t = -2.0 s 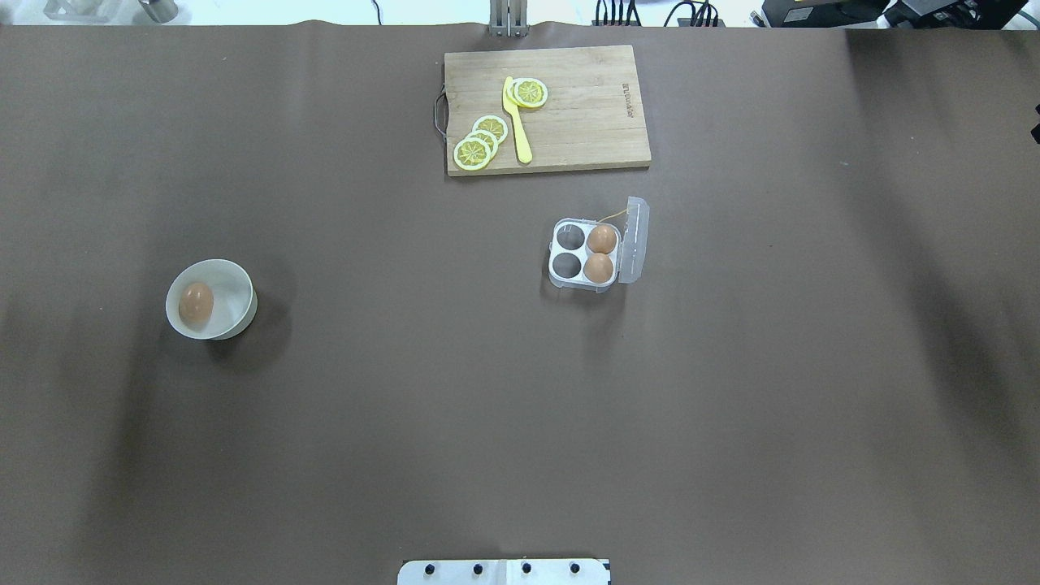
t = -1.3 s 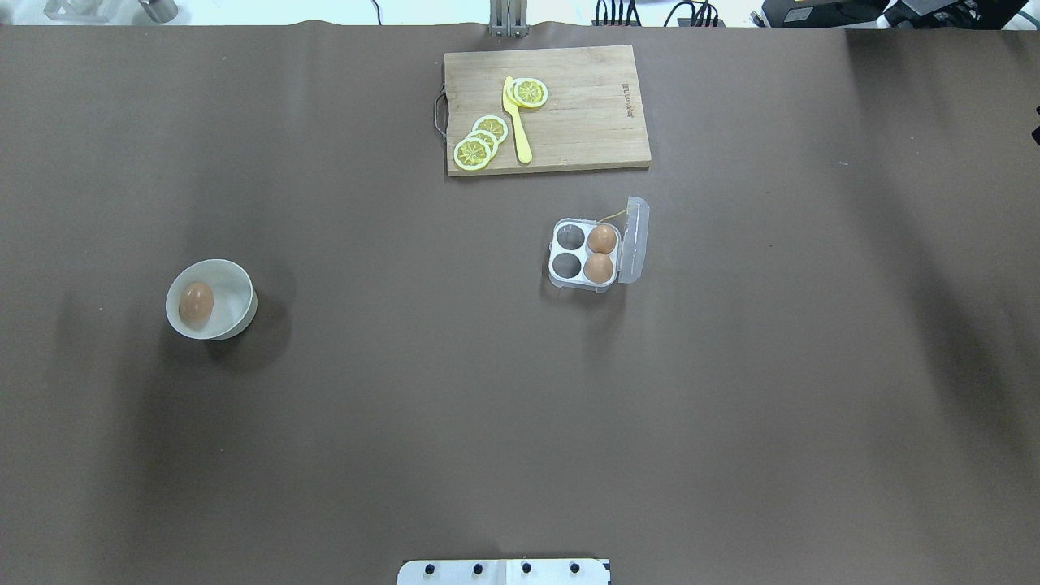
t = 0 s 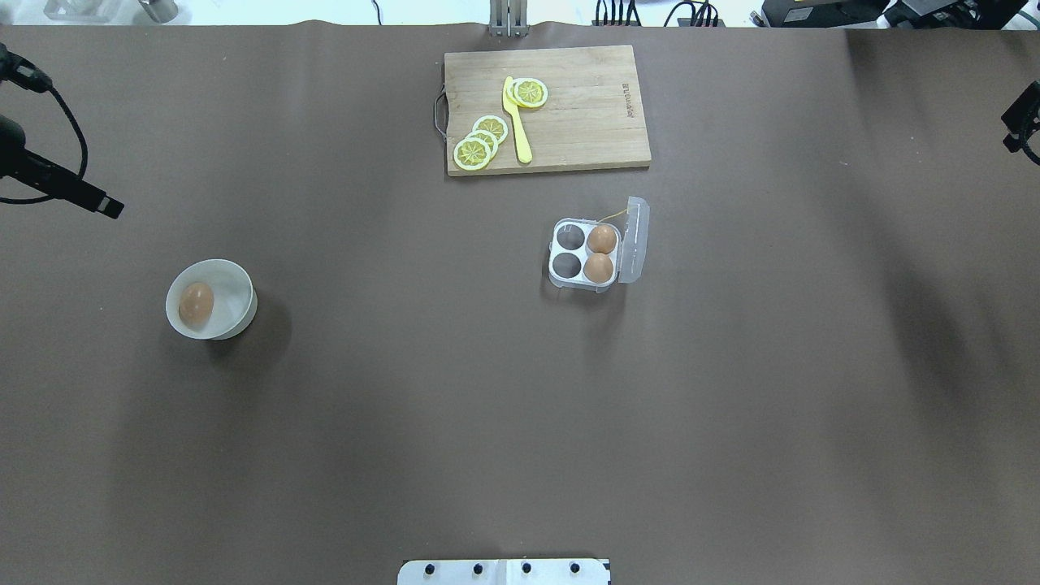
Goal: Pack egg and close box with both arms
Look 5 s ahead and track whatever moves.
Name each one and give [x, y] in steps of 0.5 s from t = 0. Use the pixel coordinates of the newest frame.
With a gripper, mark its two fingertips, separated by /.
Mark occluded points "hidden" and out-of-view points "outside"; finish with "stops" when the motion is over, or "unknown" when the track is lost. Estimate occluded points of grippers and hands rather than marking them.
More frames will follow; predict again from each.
robot's left gripper: [76, 190]/[118, 212] [138, 236]/[175, 259] [166, 259]/[199, 283] [176, 272]/[208, 296] [180, 277]/[207, 298] [184, 279]/[211, 299] [189, 287]/[215, 307] [188, 290]/[214, 309] [197, 292]/[222, 310] [204, 296]/[228, 314] [207, 298]/[226, 313]

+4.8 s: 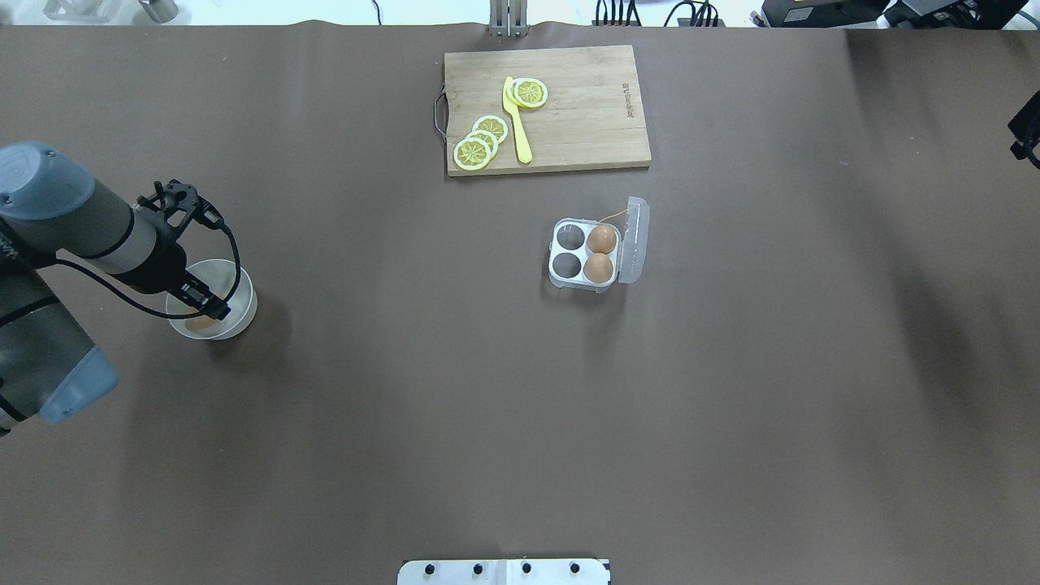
brown egg: [203, 314] [203, 314] [207, 293] [227, 262] [307, 206] [380, 167] [455, 176] [503, 192] [527, 195] [531, 187] [542, 196]
robot's left gripper: [206, 298]/[227, 314] [207, 298]/[226, 313] [209, 288]/[228, 304] [225, 249]/[246, 263] [310, 190]/[335, 197] [370, 151]/[394, 153] [455, 166]/[479, 165] [495, 185]/[520, 183] [515, 184]/[541, 181] [523, 185]/[550, 183] [533, 193]/[559, 191]
robot's right gripper: [1019, 154]/outside [1019, 154]/outside [1020, 153]/outside [1020, 153]/outside [1022, 154]/outside [1028, 151]/outside [1033, 148]/outside stops

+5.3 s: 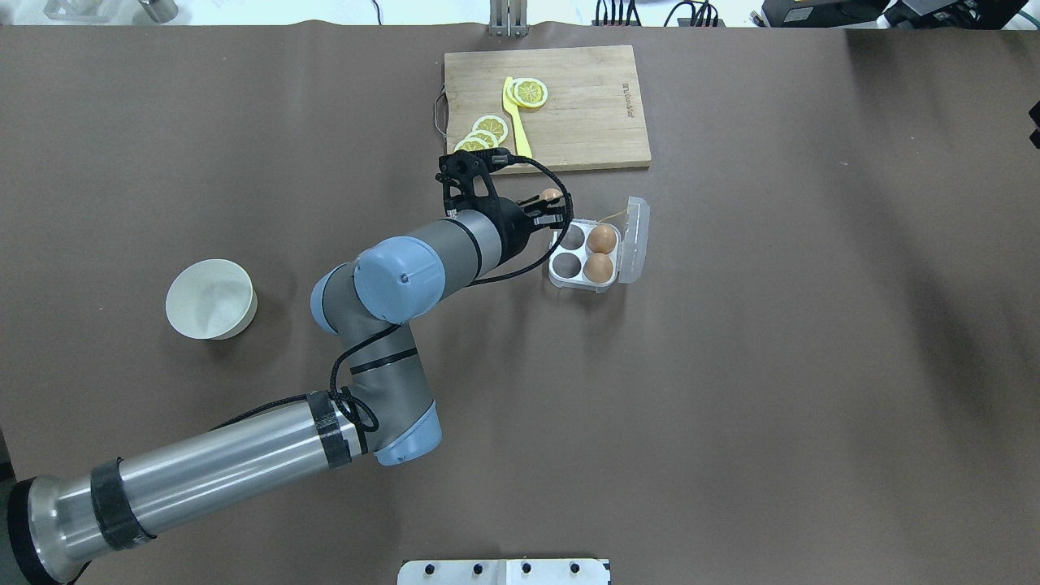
brown egg: [549, 203] [558, 219] [566, 241] [567, 263] stops
robot's left gripper: [542, 201]/[568, 200] [549, 217]/[575, 216] [555, 235]/[584, 235] [545, 237]/[594, 237] [517, 195]/[564, 198] [432, 117]/[476, 115] [267, 72]/[314, 76] [161, 77]/[206, 87] [132, 82]/[175, 92] [109, 81]/[150, 92] [89, 89]/[129, 101]
robot's right gripper: [1038, 142]/outside [1038, 143]/outside [1038, 143]/outside [1038, 143]/outside [1038, 142]/outside [1023, 136]/outside [975, 137]/[1037, 124] [912, 145]/[958, 128] [823, 206]/[850, 181] [738, 234]/[751, 216] [686, 251]/[697, 231]

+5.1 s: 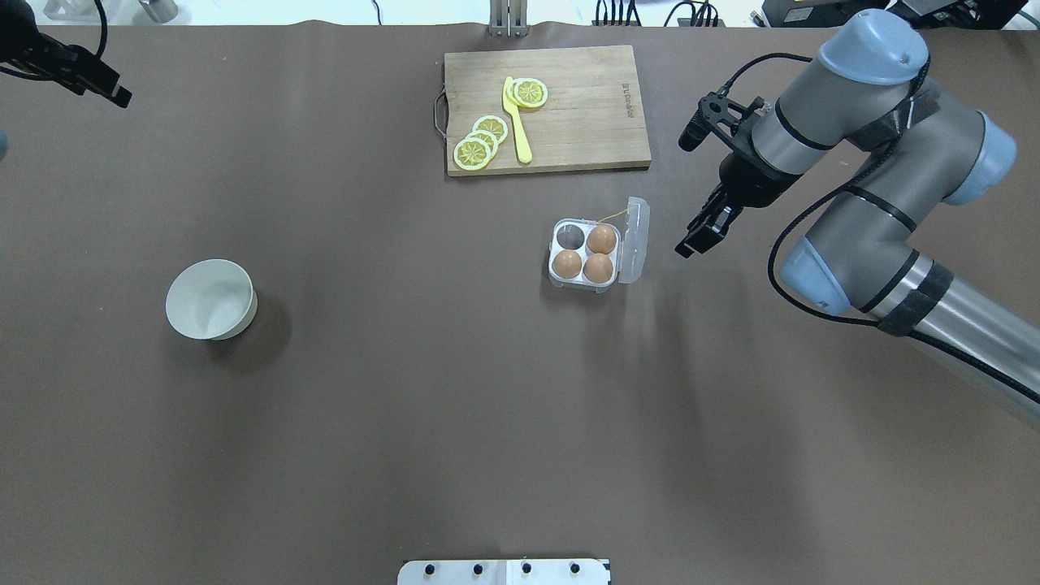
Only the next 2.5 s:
robot's left gripper: [87, 90]/[128, 102] [83, 94]/[123, 107] [81, 95]/[121, 108] [10, 86]/[49, 98] outside outside
robot's right gripper: [681, 252]/[692, 232] [634, 252]/[644, 230] [617, 240]/[630, 216] [725, 181]/[759, 150] [888, 110]/[935, 91] [996, 91]/outside

